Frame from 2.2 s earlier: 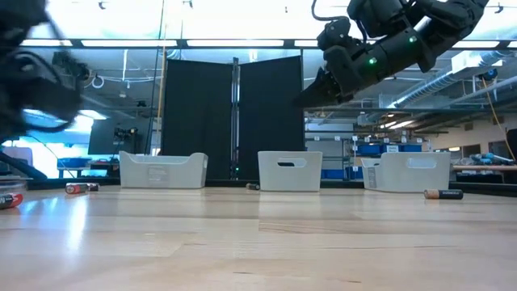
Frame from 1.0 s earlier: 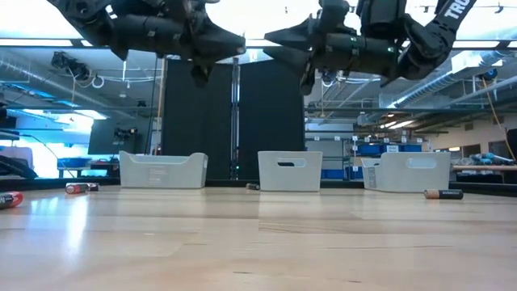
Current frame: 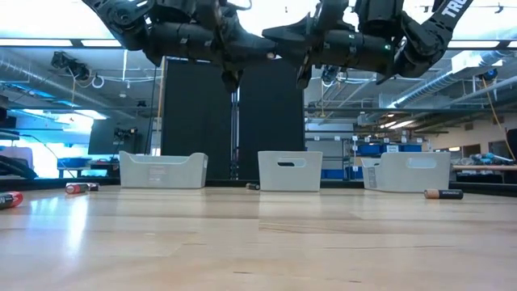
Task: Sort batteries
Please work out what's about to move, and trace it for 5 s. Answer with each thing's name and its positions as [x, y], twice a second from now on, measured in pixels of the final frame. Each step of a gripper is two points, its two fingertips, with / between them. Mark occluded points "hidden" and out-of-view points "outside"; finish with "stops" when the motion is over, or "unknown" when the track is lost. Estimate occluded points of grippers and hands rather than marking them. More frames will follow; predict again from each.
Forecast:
silver battery: [272, 50] [297, 61] [352, 119] hidden hidden hidden hidden hidden hidden hidden hidden
robot's left gripper: [273, 53]/[273, 49] [259, 79]/[261, 74] [247, 87]/[248, 83] [244, 94]/[244, 89] [244, 94]/[245, 89] [240, 100]/[242, 96] [235, 128]/[235, 128] [245, 162]/[245, 162] [246, 172]/[243, 174] [249, 178]/[245, 182] [249, 183]/[245, 187]
robot's right gripper: [264, 33]/[263, 38] [283, 44]/[283, 48] [352, 129]/[355, 130] [384, 176]/[388, 176] [385, 183]/[391, 182] [381, 159]/[391, 158] [367, 115]/[367, 115] stops

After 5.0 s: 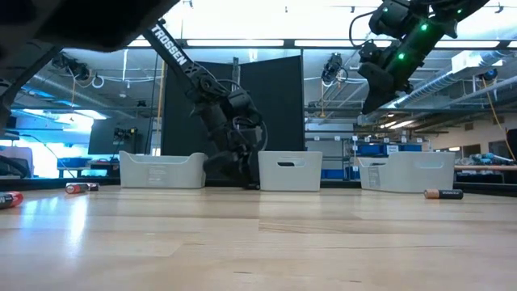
black and copper battery: [253, 187] [251, 187] [244, 174] [236, 157] [233, 100] [246, 68] [245, 86] [246, 86] [242, 108] [232, 133] [227, 141]
robot's left gripper: [249, 183]/[245, 187] [242, 187]/[238, 189] [233, 188]/[232, 189] [226, 167]/[226, 167] [225, 105]/[225, 104] [239, 74]/[238, 72] [237, 92]/[238, 91] [240, 89]/[241, 88] [233, 111]/[234, 110] [224, 136]/[225, 137] [217, 146]/[216, 147]
robot's right gripper: [363, 113]/[364, 113] [364, 113]/[364, 113] [365, 114]/[365, 114] [365, 114]/[365, 114] [356, 109]/[357, 109] [316, 67]/[316, 68] [263, 74]/[263, 74] [234, 60]/[234, 61] [223, 30]/[224, 31] [223, 28]/[223, 29] [230, 50]/[230, 51]

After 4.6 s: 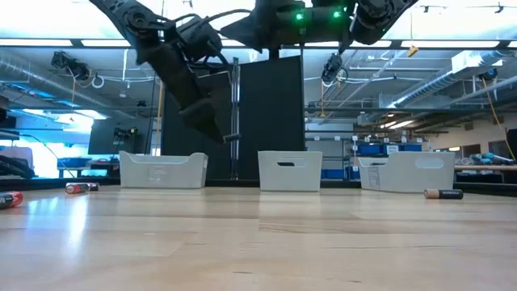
black and copper battery: [230, 138] [226, 141] [221, 144] [212, 144] [188, 139] [170, 156] hidden hidden hidden hidden hidden
robot's left gripper: [221, 140]/[221, 141] [218, 146]/[217, 147] [219, 135]/[219, 136] [207, 145]/[207, 146] [177, 135]/[178, 135] [162, 163]/[163, 164] [164, 168]/[167, 169] [174, 158]/[176, 158] [216, 100]/[216, 100] [227, 81]/[227, 80] [227, 80]/[227, 80]
robot's right gripper: [224, 32]/[224, 33] [232, 58]/[232, 58] [235, 60]/[235, 60] [230, 56]/[231, 57] [242, 75]/[242, 76] [256, 79]/[257, 80] [260, 82]/[261, 83] [269, 82]/[269, 82] [332, 96]/[332, 96] [408, 128]/[407, 129] [497, 147]/[492, 149]

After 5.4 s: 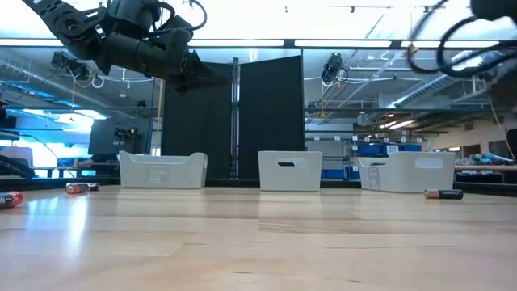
black and copper battery: hidden hidden hidden hidden hidden [388, 142] [311, 103] [263, 76] [262, 75] [262, 75] [230, 87]
robot's left gripper: [227, 81]/[227, 81] [227, 81]/[227, 81] [227, 82]/[227, 82] [226, 83]/[226, 83] [225, 86]/[225, 86] [229, 103]/[230, 103] [246, 87]/[246, 82] [252, 85]/[254, 69] [268, 82]/[269, 66] [268, 72]/[269, 67] [249, 71]/[250, 67]
robot's right gripper: outside outside outside outside outside [375, 147]/[360, 141] [274, 96]/[273, 89] [265, 84]/[265, 76] [263, 82]/[264, 74] [264, 83]/[265, 73] [288, 74]/[291, 64]

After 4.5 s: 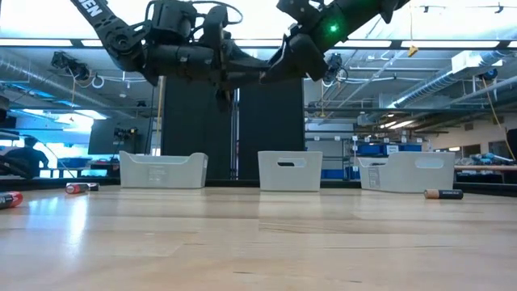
black and copper battery: [262, 75] [230, 87] [186, 112] [162, 133] hidden hidden hidden hidden hidden hidden hidden
robot's left gripper: [268, 72]/[269, 67] [249, 71]/[250, 67] [192, 105]/[194, 105] [162, 154]/[163, 154] [155, 179]/[157, 179] [158, 181]/[160, 181] [166, 153]/[171, 153] [147, 128]/[147, 128] [96, 164]/[97, 164] [88, 179]/[90, 181] [80, 188]/[81, 191]
robot's right gripper: [264, 83]/[265, 73] [288, 74]/[291, 64] [323, 137]/[323, 137] [325, 144]/[325, 144] stops

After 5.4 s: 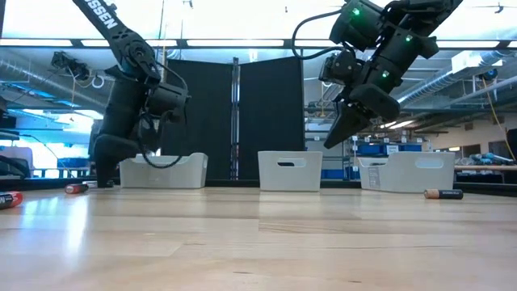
silver and black battery: [99, 184] [199, 151] [252, 93] [275, 65] [278, 60] [280, 56] [284, 53] [292, 50] hidden hidden hidden
robot's left gripper: [101, 183]/[101, 184] [202, 148]/[203, 147] [268, 74]/[268, 72] [273, 63]/[273, 61] [276, 53]/[276, 50] [278, 52]/[278, 49] [280, 50]/[280, 47] [285, 50]/[286, 48] [284, 51]/[284, 49] [276, 45]/[276, 43] [270, 50]/[270, 49]
robot's right gripper: [328, 147]/[328, 147] [313, 142]/[313, 142] [294, 96]/[295, 98] [280, 67]/[283, 76] [280, 65]/[282, 74] [279, 61]/[282, 70] [280, 61]/[281, 66] [283, 64]/[283, 67] [324, 87]/[326, 88] [391, 140]/[393, 140] [405, 174]/[409, 174]

